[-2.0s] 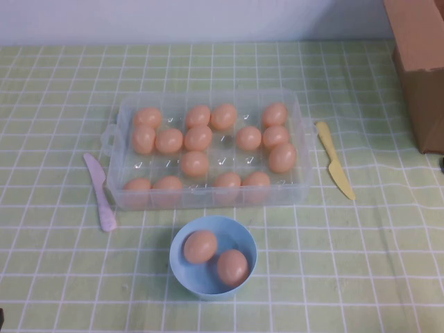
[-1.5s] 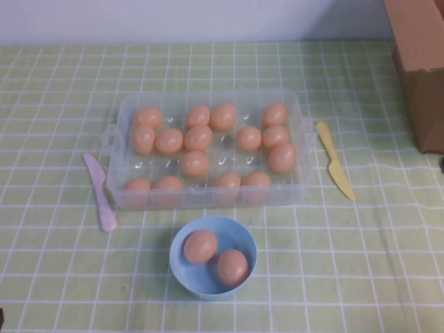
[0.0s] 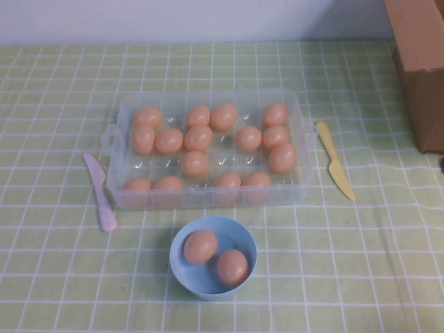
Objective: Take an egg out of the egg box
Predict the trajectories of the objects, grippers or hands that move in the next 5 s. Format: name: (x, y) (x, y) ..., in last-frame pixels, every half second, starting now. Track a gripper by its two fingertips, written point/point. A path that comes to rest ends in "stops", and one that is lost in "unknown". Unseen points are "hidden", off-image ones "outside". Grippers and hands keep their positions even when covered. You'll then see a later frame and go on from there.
robot's left gripper: outside (29, 243)/(30, 243) (69, 152)/(69, 152) (143, 139)/(143, 139) (141, 140)/(154, 146) (134, 129)/(156, 141) (131, 125)/(151, 139) (133, 131)/(152, 145) (135, 128)/(154, 142) (134, 127)/(153, 140) (134, 124)/(153, 138)

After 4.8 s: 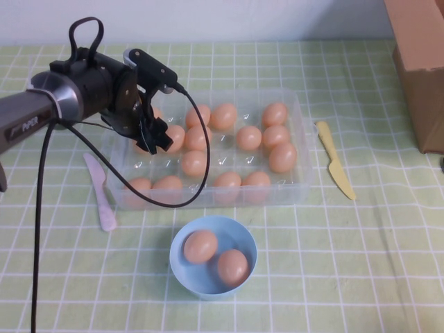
brown egg: (144, 139) (144, 139) (144, 139) (144, 139) (121, 129) (108, 123) hidden hidden hidden (201, 263) (199, 270)
robot's left gripper: (133, 125)/(152, 139) (135, 129)/(154, 143) (137, 132)/(156, 145) (138, 133)/(154, 144) (123, 113)/(142, 124) (103, 107)/(128, 121) (169, 185)/(190, 203) (195, 243)/(215, 259) (201, 246)/(214, 266) (201, 249)/(214, 269) (200, 247)/(216, 271)

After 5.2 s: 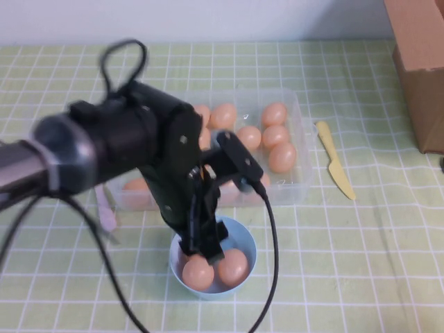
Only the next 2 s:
robot's left gripper: (194, 227)/(208, 253) (118, 173)/(118, 174) (82, 195)/(82, 195) (36, 170)/(36, 170) outside

